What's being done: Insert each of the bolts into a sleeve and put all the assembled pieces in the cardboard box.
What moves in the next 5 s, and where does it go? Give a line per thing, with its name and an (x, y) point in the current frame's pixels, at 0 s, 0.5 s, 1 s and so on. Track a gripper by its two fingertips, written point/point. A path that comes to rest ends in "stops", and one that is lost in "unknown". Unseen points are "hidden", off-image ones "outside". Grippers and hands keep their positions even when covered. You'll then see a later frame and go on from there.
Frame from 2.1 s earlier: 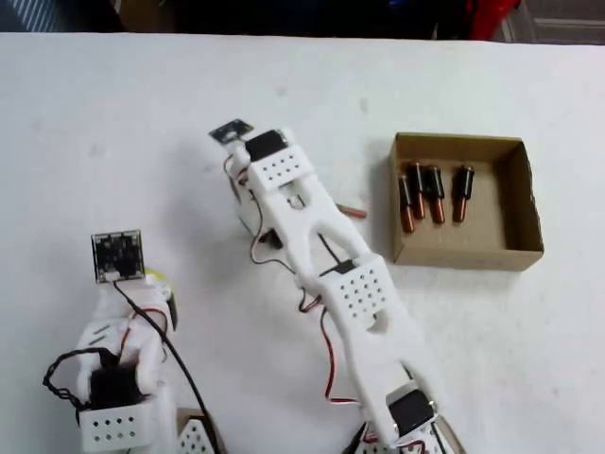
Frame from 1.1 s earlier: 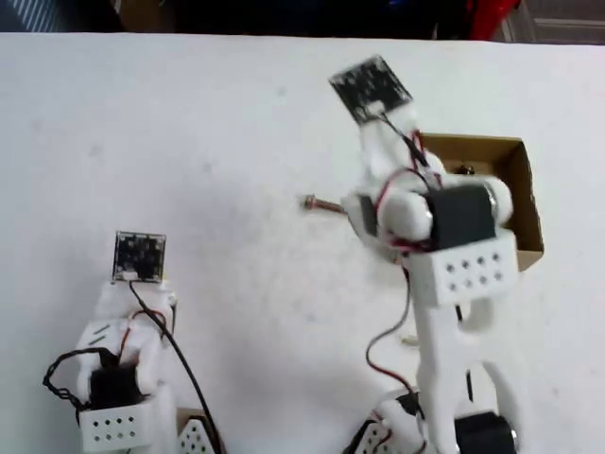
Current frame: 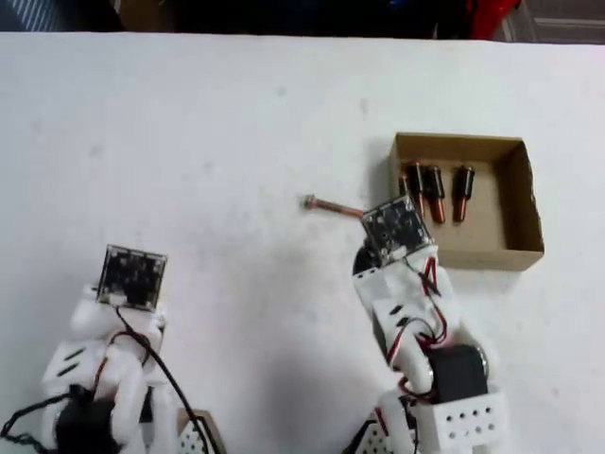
copper bolt: (335, 206) (335, 206) (335, 206) (335, 206) (335, 206) (335, 206) (335, 206) (335, 206) (333, 209) (324, 216) (299, 221)
black sleeve: (372, 249) (372, 252) (372, 253) (372, 254) (377, 256) stops
left gripper: (143, 309)/(149, 309) (145, 283)/(151, 284) (214, 246)/(221, 249) (262, 216)/(275, 220) (297, 201)/(325, 204) (312, 206)/(349, 193) (315, 212)/(345, 187) (316, 212)/(343, 186) (316, 210)/(337, 191) (311, 208)/(323, 198) (287, 211)/(300, 204)
right gripper: (363, 247)/(379, 241) (361, 249)/(378, 243) (360, 251)/(378, 244) (360, 252)/(379, 245) (366, 253)/(384, 247) (370, 254)/(388, 249) stops

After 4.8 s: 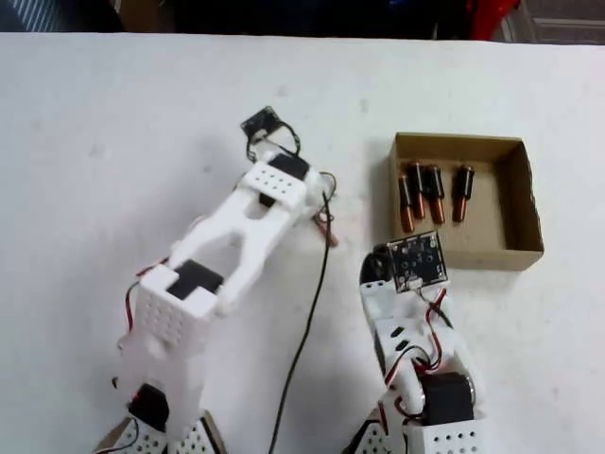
copper bolt: (318, 218) (272, 225) (233, 224) (208, 219) (188, 231) (190, 258) (197, 268) (199, 269) (198, 268) (192, 249) (199, 210)
black sleeve: (381, 258) (381, 258) (381, 258) (381, 259) (380, 260) (375, 262) (374, 263) (374, 263) (374, 263) (347, 267) (311, 256)
left gripper: (303, 209)/(316, 200) (263, 215)/(276, 211) (227, 212)/(240, 213) (202, 208)/(216, 210) (183, 218)/(197, 221) (186, 245)/(200, 247) (195, 254)/(208, 258) (197, 255)/(210, 258) (196, 254)/(209, 257) (189, 232)/(203, 235) (193, 188)/(208, 189)
right gripper: (371, 254)/(389, 250) (371, 254)/(389, 250) (371, 254)/(389, 250) (370, 255)/(388, 250) (369, 256)/(387, 251) (364, 259)/(382, 252) (363, 260)/(381, 253) (363, 260)/(381, 253) (363, 260)/(381, 253) (336, 267)/(353, 258) (299, 253)/(315, 242)

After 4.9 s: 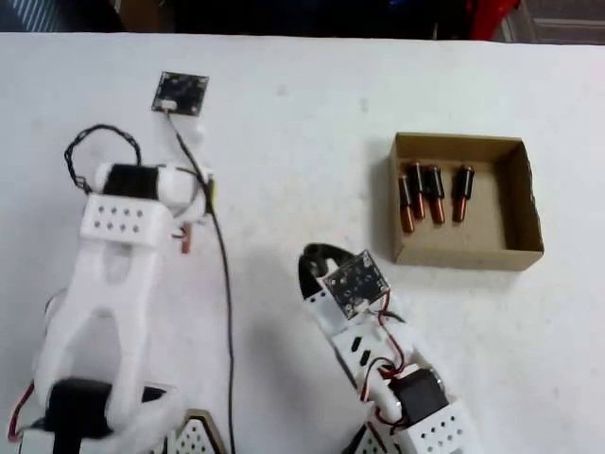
copper bolt: (188, 217) (245, 184) (247, 165) (273, 191) (282, 205) (283, 215) (287, 233) (289, 242) (291, 248) stops
black sleeve: (315, 258) (296, 245) (291, 237) (293, 240) (293, 240) (293, 241) (292, 244) stops
left gripper: (182, 194)/(197, 196) (237, 164)/(254, 162) (234, 138)/(256, 140) (262, 169)/(285, 175) (272, 184)/(295, 191) (274, 194)/(295, 201) (278, 212)/(299, 218) (279, 220)/(310, 229) (276, 216)/(312, 229) (238, 184)/(276, 194) (162, 176)/(181, 181)
right gripper: (302, 255)/(319, 245) (283, 242)/(301, 230) (277, 235)/(296, 222) (279, 237)/(297, 225) stops

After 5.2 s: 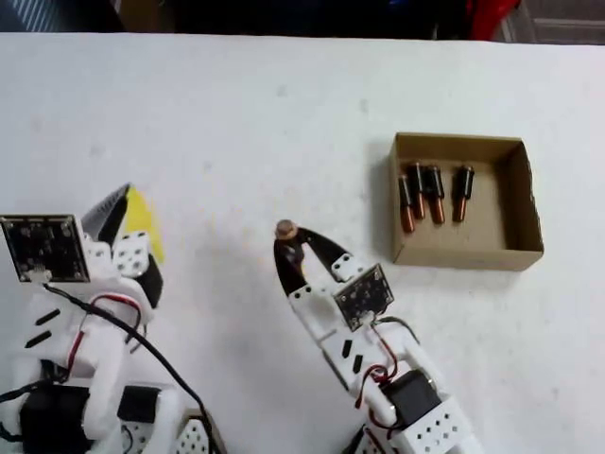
copper bolt: (292, 251) (293, 253) (293, 253) (293, 253) (297, 255) (326, 256) (392, 223) (455, 191) hidden (480, 187) hidden
black sleeve: (290, 248) (291, 250) (291, 251) (291, 251) (295, 252) (324, 251) (391, 216) (444, 188) hidden hidden hidden
assembled bolt and sleeve: (462, 193) (462, 193) (462, 193) (462, 193) (462, 193) (462, 193) hidden hidden (461, 194) (455, 194) (450, 194)
left gripper: (128, 184)/(132, 186) (108, 225)/(113, 226) (137, 243)/(144, 243) (157, 279)/(164, 279) (163, 303)/(169, 304) (164, 310)/(170, 311) stops
right gripper: (277, 240)/(297, 228) (277, 242)/(298, 230) (278, 244)/(298, 232) (278, 244)/(298, 232) (282, 246)/(302, 234) (311, 244)/(330, 234) (380, 211)/(398, 206) (446, 180)/(463, 178) (473, 173)/(489, 174) (474, 177)/(492, 178) (471, 160)/(492, 162)

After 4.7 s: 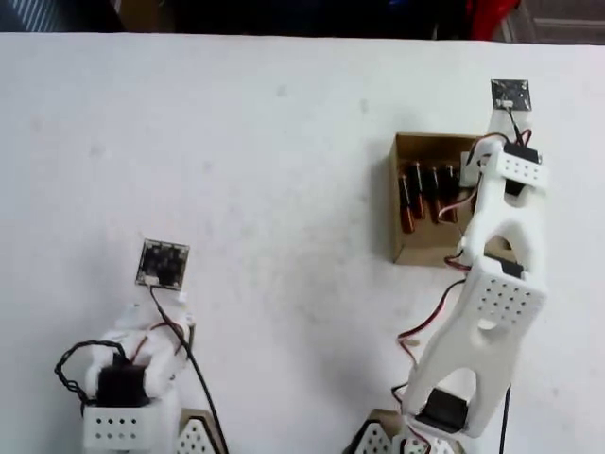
right gripper: (472, 177)/(493, 179) (471, 149)/(492, 151) (470, 121)/(492, 123) (463, 93)/(484, 95) (447, 64)/(464, 66) (445, 176)/(461, 179) (433, 258)/(445, 259) (420, 277)/(431, 276) (429, 255)/(440, 256) (411, 298)/(421, 298) (411, 309)/(420, 309)

